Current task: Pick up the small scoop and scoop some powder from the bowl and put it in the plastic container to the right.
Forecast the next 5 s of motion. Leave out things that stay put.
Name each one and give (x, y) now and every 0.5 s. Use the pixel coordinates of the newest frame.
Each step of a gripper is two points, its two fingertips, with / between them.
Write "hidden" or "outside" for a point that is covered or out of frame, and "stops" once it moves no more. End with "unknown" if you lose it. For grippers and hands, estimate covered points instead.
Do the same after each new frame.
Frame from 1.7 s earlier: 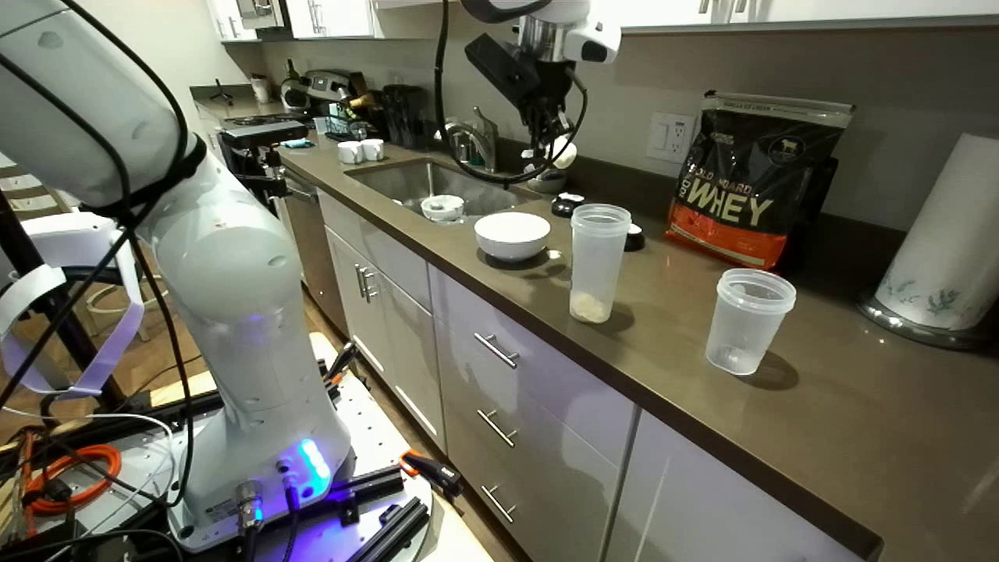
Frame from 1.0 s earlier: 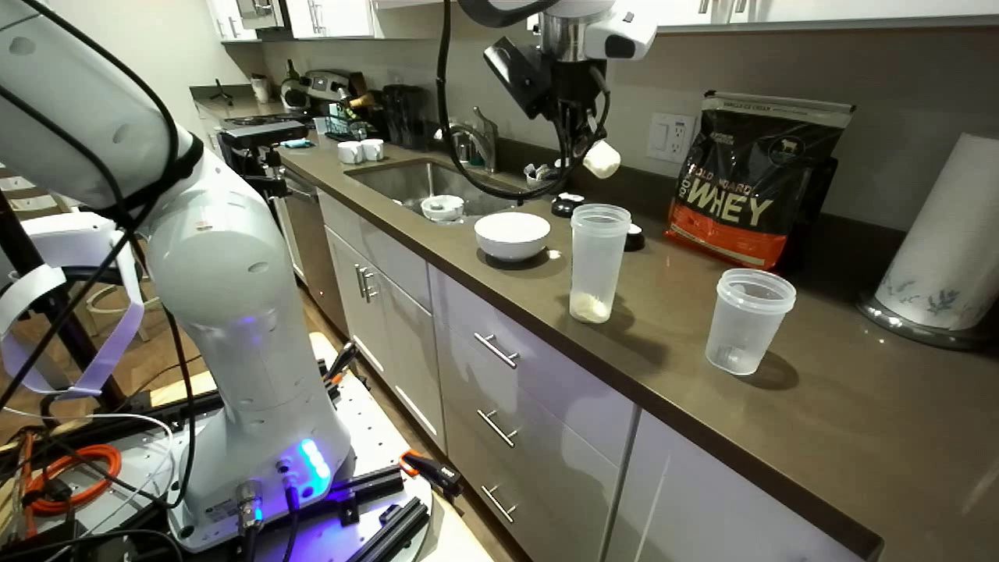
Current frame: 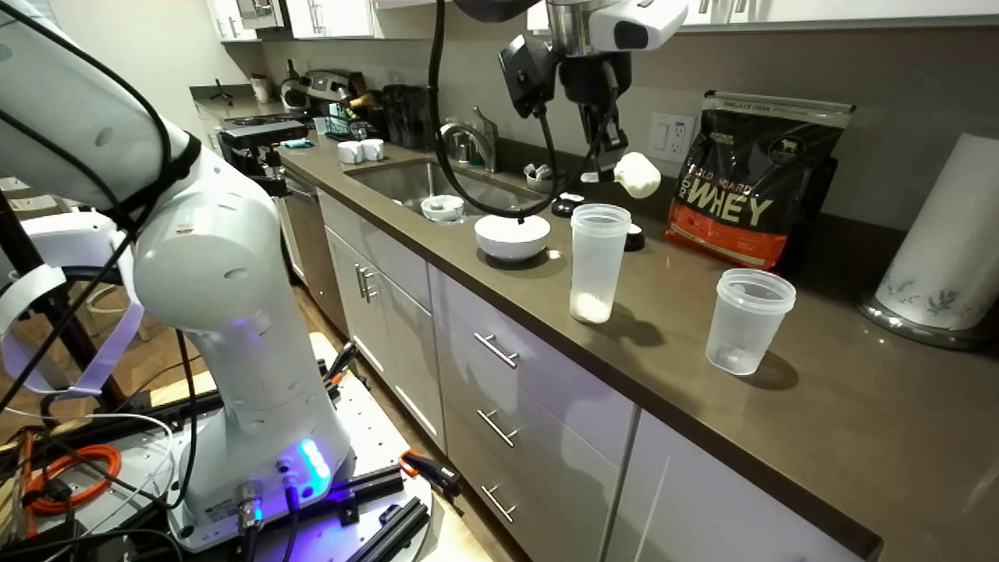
small plastic scoop: (629, 175) (641, 183) (651, 191) (654, 192) (656, 193) (676, 201) (706, 211) (727, 215) stops
gripper: (607, 182)/(606, 179) (619, 190)/(618, 188) (625, 195)/(624, 193) (625, 195)/(624, 193) (627, 196)/(626, 194) (650, 204)/(649, 202) (679, 217)/(679, 215) (699, 219)/(698, 217) stops

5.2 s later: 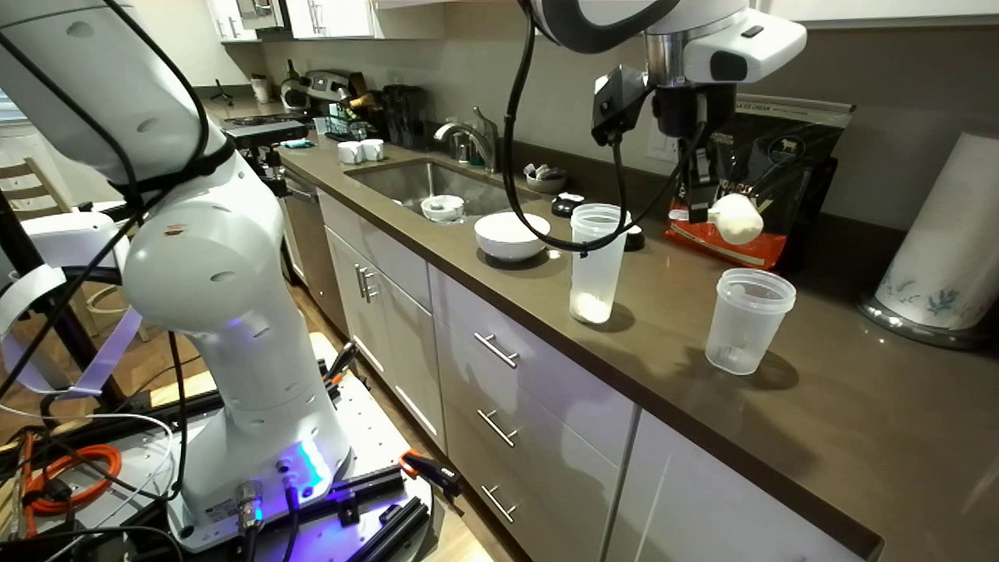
small plastic scoop: (726, 219) (726, 235) (733, 246) (745, 254) (756, 261) (764, 264) (768, 264) (772, 269) (768, 273) (770, 271) (779, 265)
gripper: (698, 222)/(698, 220) (696, 237)/(695, 235) (710, 247)/(709, 245) (723, 258)/(723, 256) (727, 267)/(727, 265) (737, 267)/(736, 265) (739, 267)/(737, 265) (744, 274)/(742, 272) (740, 278)/(738, 276) (744, 277)/(741, 276) (754, 277)/(751, 275)

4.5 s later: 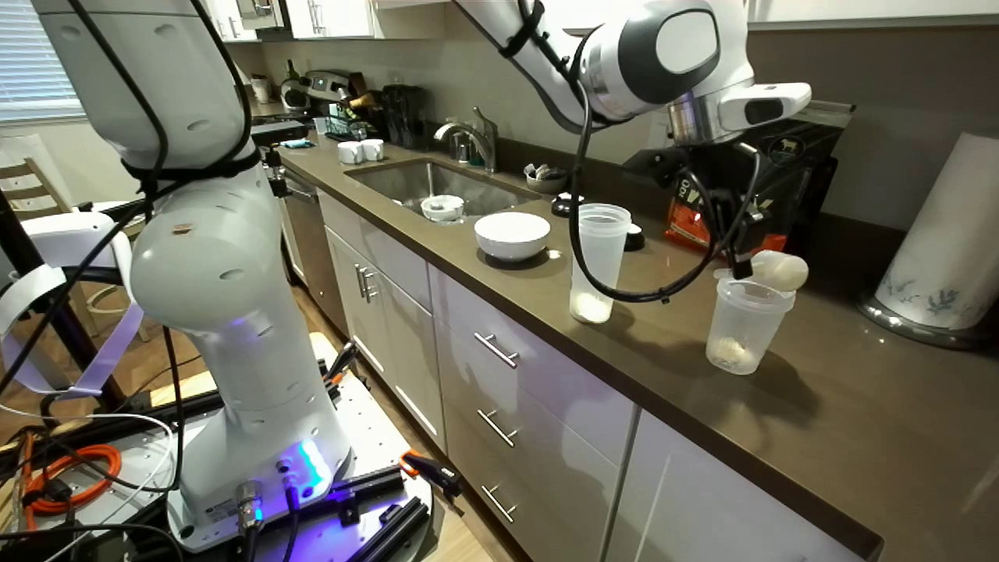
small plastic scoop: (770, 272) (778, 266) (786, 260) (786, 258) (777, 260) (768, 262) (776, 247) (781, 236) (769, 244) (756, 251) (752, 249)
gripper: (743, 277)/(741, 276) (753, 277)/(750, 276) (763, 266)/(761, 265) (756, 270)/(753, 269) (744, 273)/(742, 272) (741, 271)/(739, 270) (749, 259)/(747, 258) (759, 243)/(756, 242) (744, 255)/(741, 255) (732, 262)/(729, 262) (727, 266)/(724, 266)

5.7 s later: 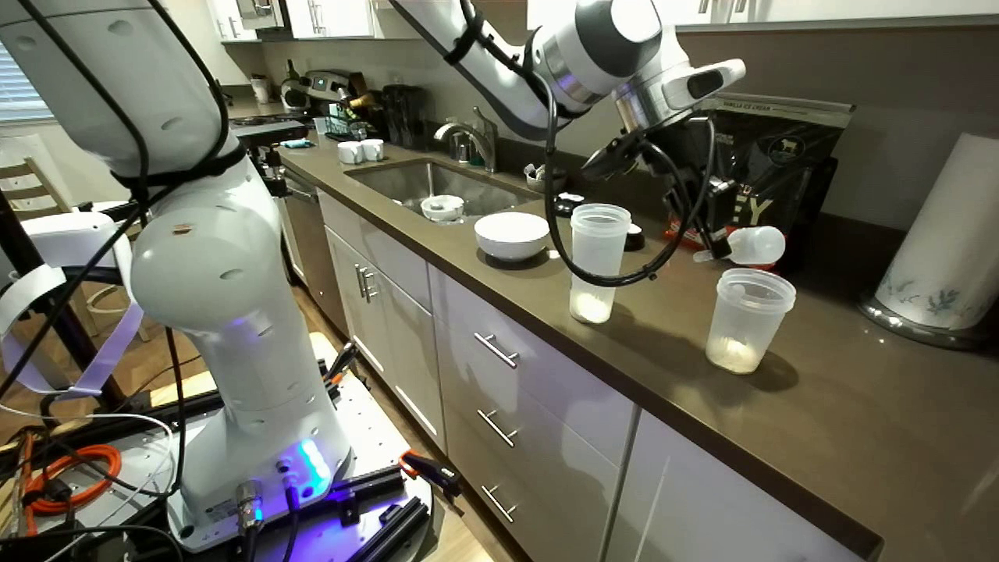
small plastic scoop: (748, 247) (735, 225) (720, 202) (685, 176) (645, 161) (601, 164) (569, 170) (551, 174) (547, 175) (535, 180) (519, 190)
gripper: (724, 257)/(721, 256) (718, 237)/(716, 236) (694, 210)/(693, 209) (660, 180)/(659, 178) (622, 166)/(621, 164) (580, 167)/(578, 165) (551, 171)/(549, 169) (532, 177)/(530, 175) (532, 177)/(530, 175) (520, 179)/(518, 178) (504, 193)/(502, 191)

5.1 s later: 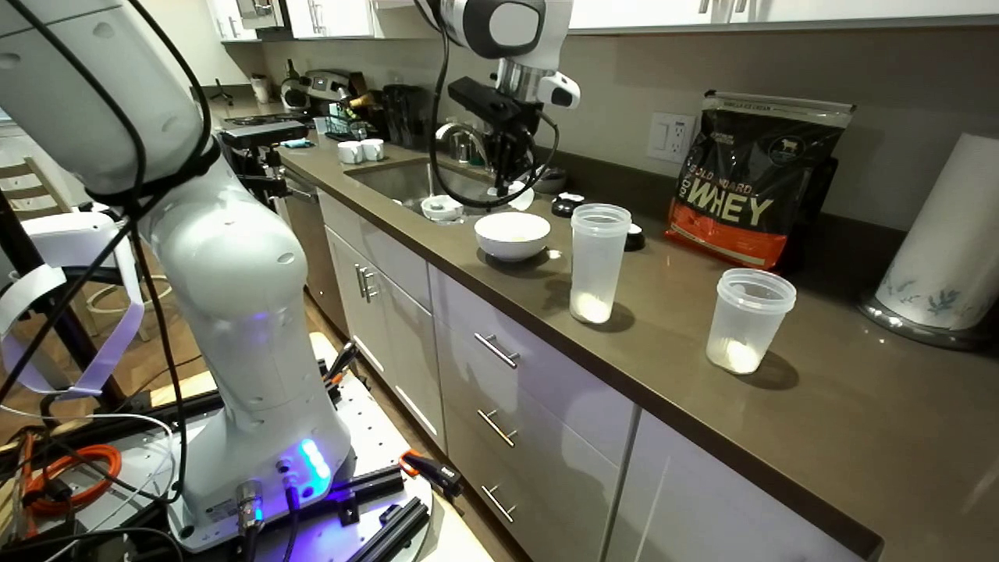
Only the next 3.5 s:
small plastic scoop: (515, 194) (505, 213) (504, 228) stops
gripper: (501, 196)/(499, 194) (489, 209)/(487, 208) (487, 223)/(485, 222) (490, 228)/(488, 227) (493, 230)/(491, 230) (499, 228)/(483, 224) (512, 205)/(478, 197) (517, 181)/(479, 174)

